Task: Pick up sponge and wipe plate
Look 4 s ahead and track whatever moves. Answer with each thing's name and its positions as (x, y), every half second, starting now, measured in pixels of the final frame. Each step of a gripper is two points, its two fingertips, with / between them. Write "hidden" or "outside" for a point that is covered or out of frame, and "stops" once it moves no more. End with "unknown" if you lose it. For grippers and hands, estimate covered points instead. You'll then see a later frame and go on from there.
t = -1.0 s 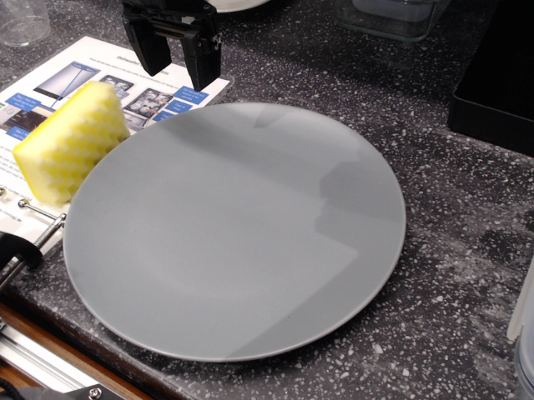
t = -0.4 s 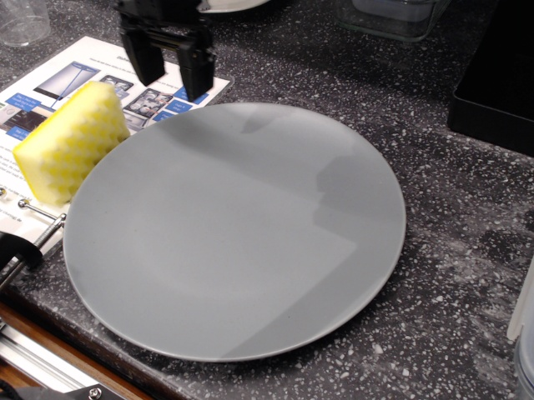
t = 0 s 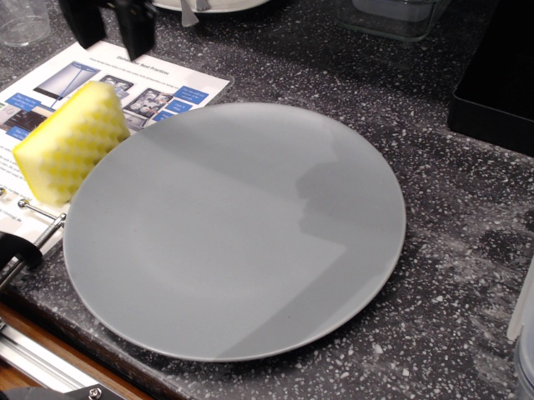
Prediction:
yellow sponge: (72, 143) (72, 143) (72, 143) (78, 133) (88, 118) (146, 148) (177, 162) (220, 201) (274, 250)
black robot gripper: (92, 44)/(139, 57) (64, 68)/(109, 80) (58, 108)/(103, 120) (68, 107)/(103, 117) (82, 86)/(101, 93) (145, 120)/(163, 126) (184, 134)/(201, 140) (235, 176)/(255, 183) (297, 226)/(320, 234)

